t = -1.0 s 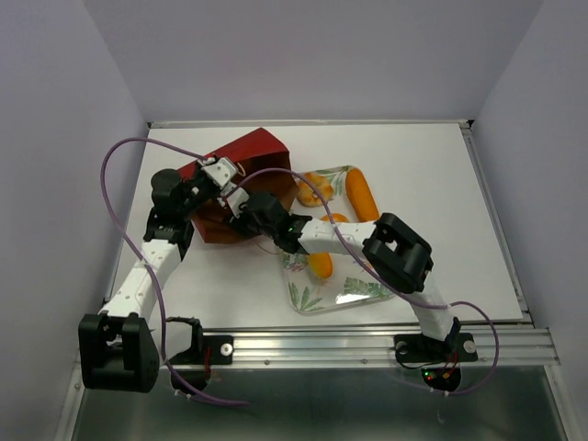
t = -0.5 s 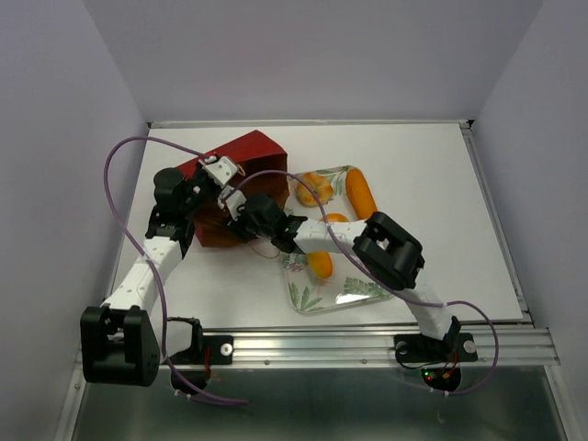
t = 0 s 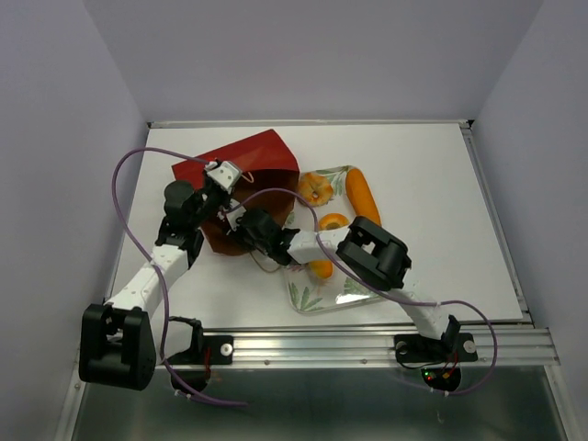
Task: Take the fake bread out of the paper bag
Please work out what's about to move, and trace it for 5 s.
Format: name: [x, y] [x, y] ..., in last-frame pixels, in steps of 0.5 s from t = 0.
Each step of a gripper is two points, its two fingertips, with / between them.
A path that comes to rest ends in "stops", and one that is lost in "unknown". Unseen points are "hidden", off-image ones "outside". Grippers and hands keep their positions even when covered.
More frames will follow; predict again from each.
red paper bag: [242, 189] [241, 190] [241, 190] [248, 190] [243, 188] [247, 171] [243, 150] [236, 158] [227, 164] stops
pale round bread roll: hidden hidden hidden [260, 187] [300, 191] [348, 231] [355, 253] [358, 270] [348, 281] [350, 276] [346, 276]
metal tongs: hidden hidden [252, 204] [289, 218] [333, 232] [371, 266] [374, 278] [372, 268] [386, 205] [405, 181] [410, 194]
robot's left gripper: [242, 173]/[242, 173] [244, 171]/[244, 171] [243, 165]/[243, 165] [243, 163]/[243, 163] [237, 162]/[237, 162] [224, 140]/[224, 140] [212, 135]/[212, 135] [200, 145]/[200, 145] [183, 153]/[211, 139] [163, 148]/[193, 130] [154, 167]/[183, 146]
robot's right gripper: [234, 231]/[240, 223] [241, 230]/[247, 223] [256, 213]/[262, 208] [283, 222]/[289, 218] [324, 232]/[330, 229] [367, 268]/[373, 267] [366, 277]/[377, 277] [358, 269]/[371, 269] [383, 191]/[393, 195] [403, 178]/[413, 181] [399, 188]/[426, 195]

